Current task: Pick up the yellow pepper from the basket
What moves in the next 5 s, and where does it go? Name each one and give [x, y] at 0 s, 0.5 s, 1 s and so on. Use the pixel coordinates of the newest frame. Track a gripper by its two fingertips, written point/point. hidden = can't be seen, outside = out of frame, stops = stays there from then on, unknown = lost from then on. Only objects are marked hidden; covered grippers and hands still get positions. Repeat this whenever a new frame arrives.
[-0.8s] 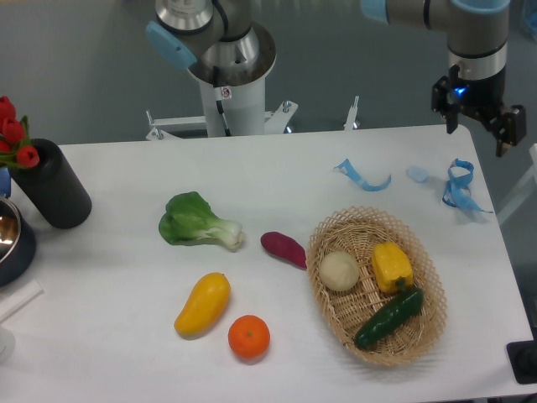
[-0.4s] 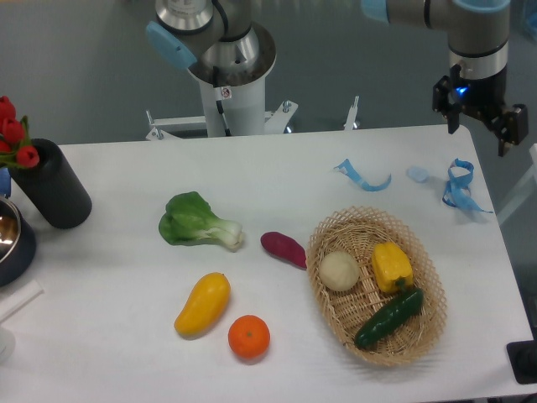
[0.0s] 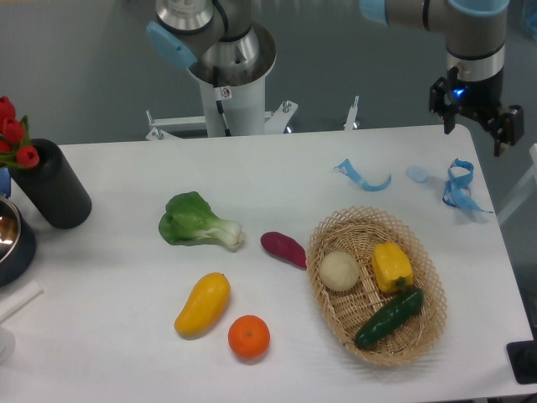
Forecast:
yellow bell pepper: [392, 267] [392, 267] [392, 267] [392, 267] [392, 267] [392, 267] [392, 267] [392, 268] [393, 269] [393, 269] [404, 262]
gripper: [497, 151]/[450, 131] [497, 147]/[446, 135] [487, 159]/[434, 153] [473, 182]/[420, 184] [451, 223]/[402, 227] [443, 242]/[396, 245] [425, 266]/[380, 267] [422, 261]/[378, 263] [415, 261]/[371, 262] [406, 264]/[377, 265] [411, 262]/[389, 262]

